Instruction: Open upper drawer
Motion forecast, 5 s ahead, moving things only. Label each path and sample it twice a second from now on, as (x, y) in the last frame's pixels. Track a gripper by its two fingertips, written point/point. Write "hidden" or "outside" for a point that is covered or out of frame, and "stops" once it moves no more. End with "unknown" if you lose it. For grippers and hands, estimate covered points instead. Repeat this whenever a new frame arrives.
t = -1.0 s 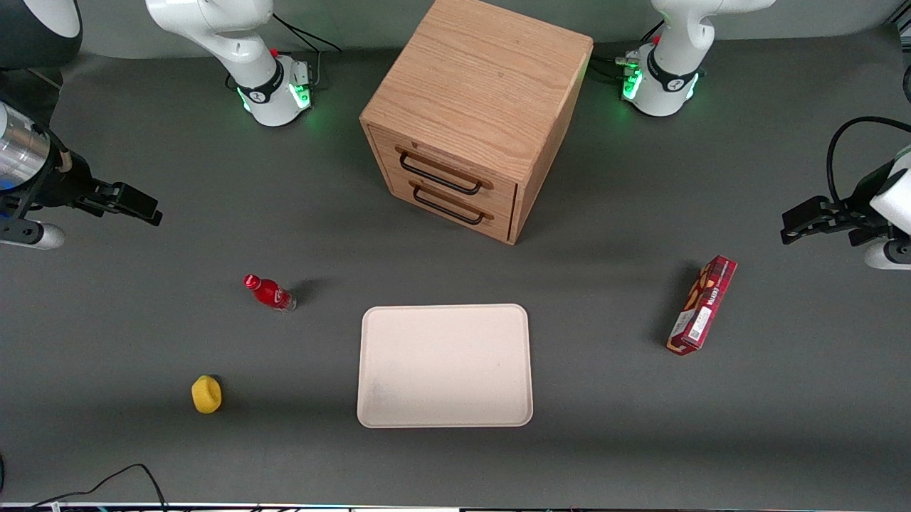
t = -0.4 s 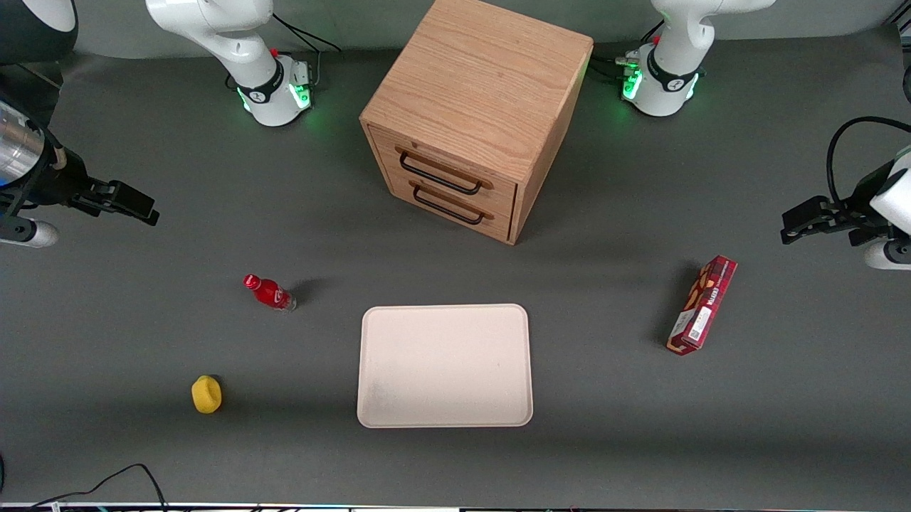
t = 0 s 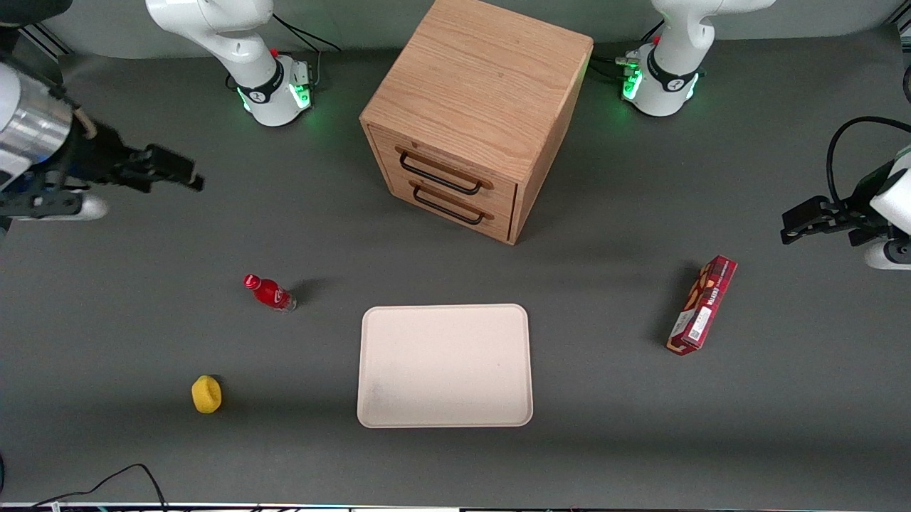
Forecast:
upper wooden drawer with black handle: (468, 119) (468, 119) (468, 119) (468, 119) (468, 119) (468, 119) (463, 130) (450, 156) (439, 177) (429, 195) (417, 219)
gripper: (152, 188)/(200, 186) (262, 197)/(295, 154) (356, 206)/(376, 160) (399, 204)/(416, 160) (418, 207)/(435, 166) (421, 212)/(438, 172) (420, 222)/(438, 182) (411, 260)/(430, 222) (391, 281)/(411, 243) (376, 304)/(398, 267) (346, 326)/(369, 289)

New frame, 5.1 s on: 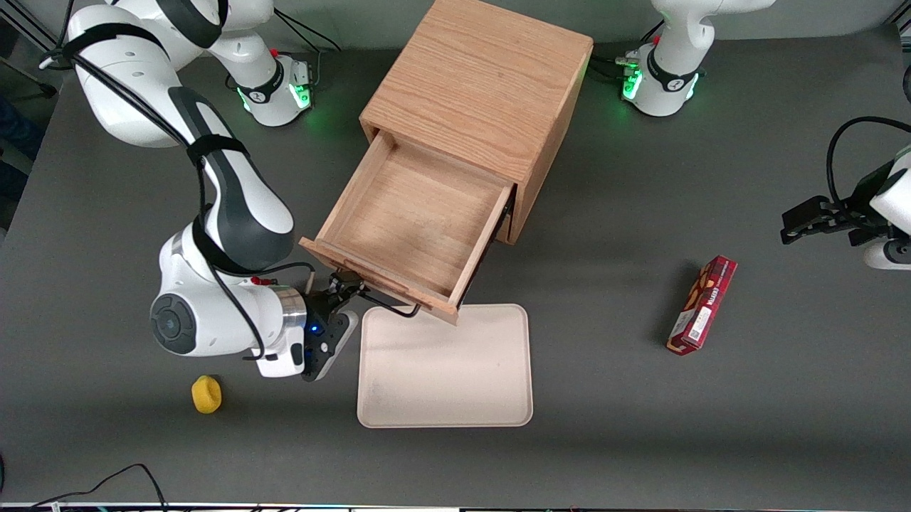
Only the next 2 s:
gripper: (343, 328)/(367, 291) (325, 346)/(352, 304) (197, 254)/(252, 226) (104, 218)/(158, 214) (132, 203)/(183, 204)

